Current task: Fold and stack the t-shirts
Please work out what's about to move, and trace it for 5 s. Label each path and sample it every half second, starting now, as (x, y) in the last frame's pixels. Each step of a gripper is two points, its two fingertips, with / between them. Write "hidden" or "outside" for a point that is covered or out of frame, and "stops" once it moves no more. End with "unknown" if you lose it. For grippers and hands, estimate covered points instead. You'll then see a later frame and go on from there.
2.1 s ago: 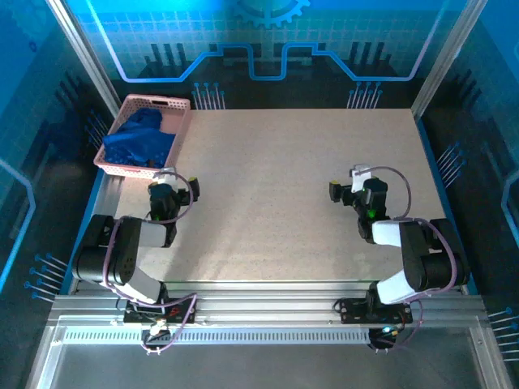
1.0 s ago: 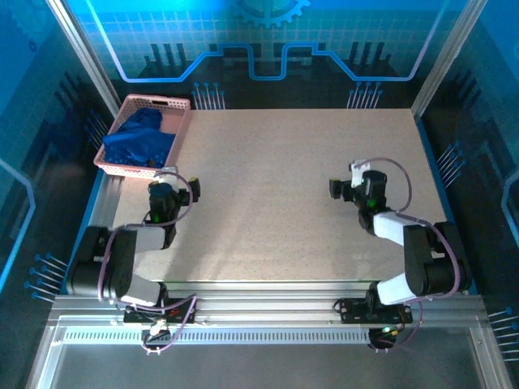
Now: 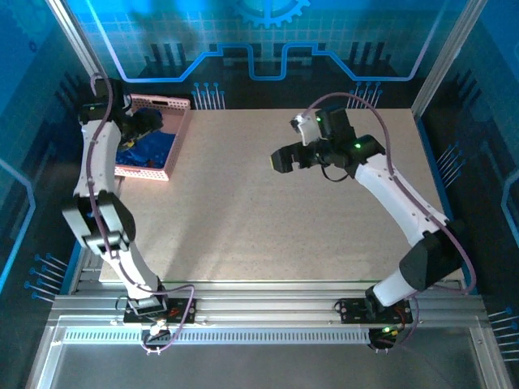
blue printed t-shirt: (139, 141) (139, 141) (139, 141) (142, 140) (145, 124) (148, 96) (180, 88) (255, 111) (293, 154) (299, 177) (299, 177)
robot's left gripper: (133, 141)/(156, 127) (147, 151)/(159, 141) (150, 149)/(160, 140) (161, 149)/(162, 149) (142, 91)/(142, 91) (129, 38)/(129, 37) (144, 3)/(144, 2) (244, 22)/(244, 22) (264, 130)/(282, 115) (221, 165)/(239, 148) (237, 164)/(252, 152)
robot's right gripper: (274, 161)/(298, 152) (263, 173)/(286, 166) (263, 175)/(286, 169) (263, 175)/(286, 169) (263, 172)/(287, 167) (262, 170)/(286, 165) (268, 163)/(292, 160) (314, 156)/(339, 162) (332, 164)/(358, 173) (311, 206)/(336, 210) (269, 224)/(292, 219)

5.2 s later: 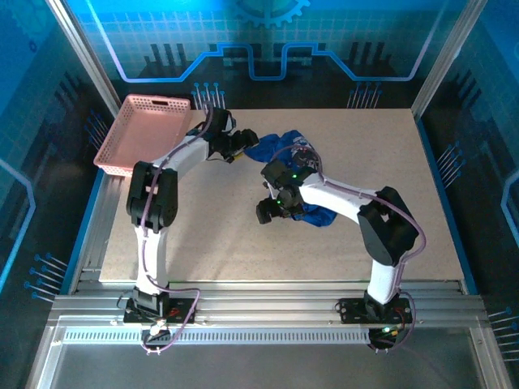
blue printed t-shirt: (299, 177) (299, 177) (298, 177) (289, 176) (284, 175) (283, 174) (284, 160) (287, 138) (289, 141) (297, 188) (287, 202)
robot's left gripper: (242, 154)/(256, 144) (245, 157)/(256, 149) (250, 155)/(250, 155) (232, 135)/(232, 135) (232, 142)/(232, 141) (232, 142)/(232, 142) (215, 119)/(215, 119) (180, 82)/(180, 82) (186, 104)/(187, 104) (177, 167)/(177, 167) (172, 196)/(172, 196)
robot's right gripper: (264, 219)/(286, 213) (271, 212)/(284, 209) (282, 205)/(283, 205) (285, 198)/(297, 195) (269, 218)/(284, 213) (278, 215)/(286, 211) (306, 155)/(307, 155) (370, 121)/(371, 121) (362, 117)/(363, 117) (383, 147)/(383, 147) (350, 157)/(352, 158)

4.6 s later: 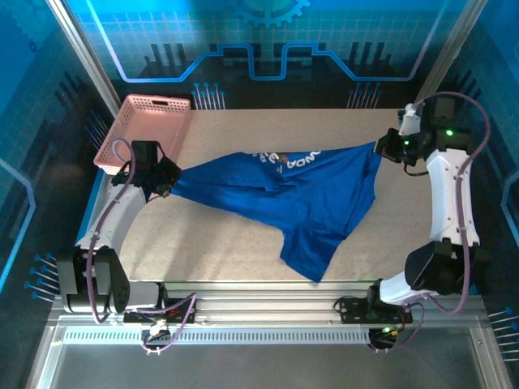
blue printed t-shirt: (299, 198) (287, 202) stops
robot's left gripper: (176, 174)/(176, 174) (171, 199)/(173, 195) (220, 179)/(237, 164) (263, 206)/(277, 193) (268, 198)/(270, 196) (263, 193)/(264, 193) (262, 212)/(272, 201) (263, 207)/(272, 197) (262, 199)/(263, 199) (263, 192)/(263, 191) (260, 194)/(260, 194)
robot's right gripper: (377, 150)/(377, 150) (346, 155)/(352, 157) (337, 162)/(356, 171) (333, 182)/(352, 195) (329, 189)/(344, 199) (322, 205)/(336, 212) (322, 205)/(337, 213) (321, 206)/(337, 213) (319, 209)/(333, 216) (323, 214)/(336, 220) (324, 215)/(335, 220)

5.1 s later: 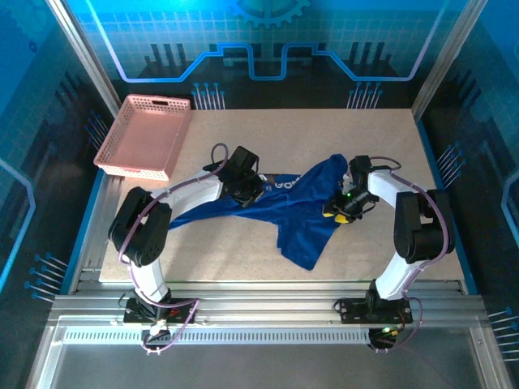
blue printed t-shirt: (285, 203) (285, 203) (283, 203) (264, 179) (274, 150) (296, 135) (297, 140) (288, 163) (282, 151) (287, 160) (273, 187)
robot's left gripper: (259, 194)/(260, 193) (257, 188)/(258, 188) (226, 173)/(226, 173) (180, 134)/(180, 134) (160, 74)/(160, 74) (167, 94)/(167, 94) (153, 87)/(153, 87) (174, 106)/(174, 106) (173, 101)/(173, 101) (155, 92)/(155, 92) (167, 93)/(167, 93)
robot's right gripper: (326, 215)/(335, 219) (332, 209)/(333, 210) (346, 189)/(347, 189) (373, 125)/(373, 125) (406, 44)/(406, 45) (432, 37)/(432, 37) (456, 11)/(456, 11) (391, 54)/(392, 55) (388, 71)/(389, 71) (416, 68)/(417, 68) (390, 71)/(390, 71)

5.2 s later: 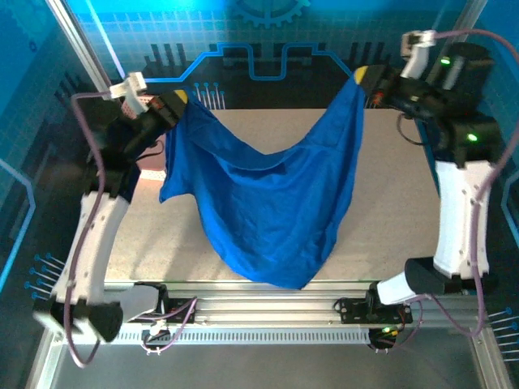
blue printed t-shirt: (267, 198) (258, 183) (253, 173) (252, 173) (252, 173) (253, 173) (256, 173) (261, 173) (264, 175) (263, 182) (262, 180)
robot's left gripper: (183, 93)/(183, 93) (207, 86)/(215, 78) (189, 109)/(206, 89) (204, 176)/(220, 163) (219, 193)/(224, 189) (224, 185)/(224, 185) (217, 196)/(228, 189) (228, 214)/(235, 209) (239, 182)/(239, 182) (255, 162)/(257, 162) (213, 175)/(235, 161)
robot's right gripper: (358, 74)/(359, 74) (287, 90)/(293, 87) (284, 129)/(312, 119) (284, 223)/(305, 221) (294, 218)/(296, 218) (305, 202)/(305, 202) (308, 197)/(309, 197) (310, 195)/(311, 195) (320, 192)/(321, 192) (320, 161)/(320, 161) (312, 173)/(330, 177)

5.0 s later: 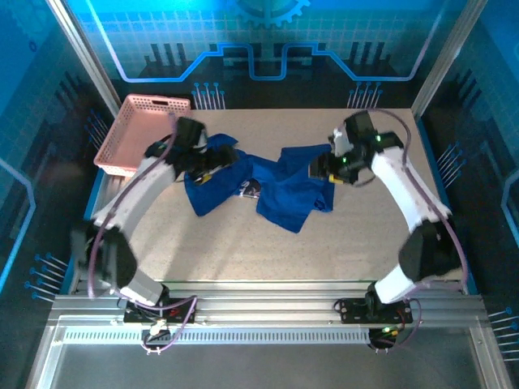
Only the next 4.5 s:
blue printed t-shirt: (262, 180) (262, 180) (262, 180) (262, 180) (267, 178) (269, 184) (267, 189) (269, 141) (272, 94) (275, 136)
robot's left gripper: (211, 176)/(233, 162) (194, 213)/(208, 200) (198, 217)/(208, 208) (199, 215)/(199, 215) (189, 187)/(189, 187) (173, 186)/(173, 185) (178, 211)/(179, 211) (210, 53)/(210, 53) (160, 15)/(160, 15) (182, 113)/(182, 113)
robot's right gripper: (312, 175)/(329, 179) (286, 225)/(300, 229) (287, 228)/(301, 232) (296, 231)/(302, 233) (329, 195)/(329, 195) (367, 203)/(368, 203) (359, 216)/(360, 217) (348, 58)/(348, 58) (385, 32)/(386, 32) (365, 125)/(366, 125)

